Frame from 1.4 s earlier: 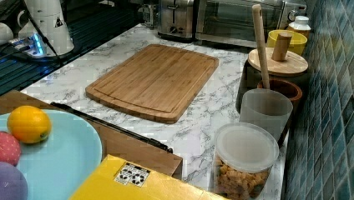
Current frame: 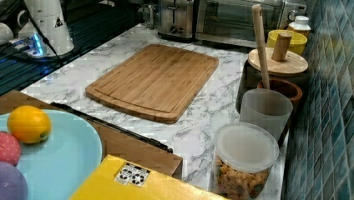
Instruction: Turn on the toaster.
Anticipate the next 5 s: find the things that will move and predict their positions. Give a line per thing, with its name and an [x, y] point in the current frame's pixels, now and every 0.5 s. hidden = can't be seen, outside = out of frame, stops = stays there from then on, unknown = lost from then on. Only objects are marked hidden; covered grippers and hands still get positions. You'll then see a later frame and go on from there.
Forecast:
toaster lever: [172, 7] [172, 7] [172, 7] [172, 7] [172, 7] [172, 7] [172, 10] [172, 15] [172, 20] stops

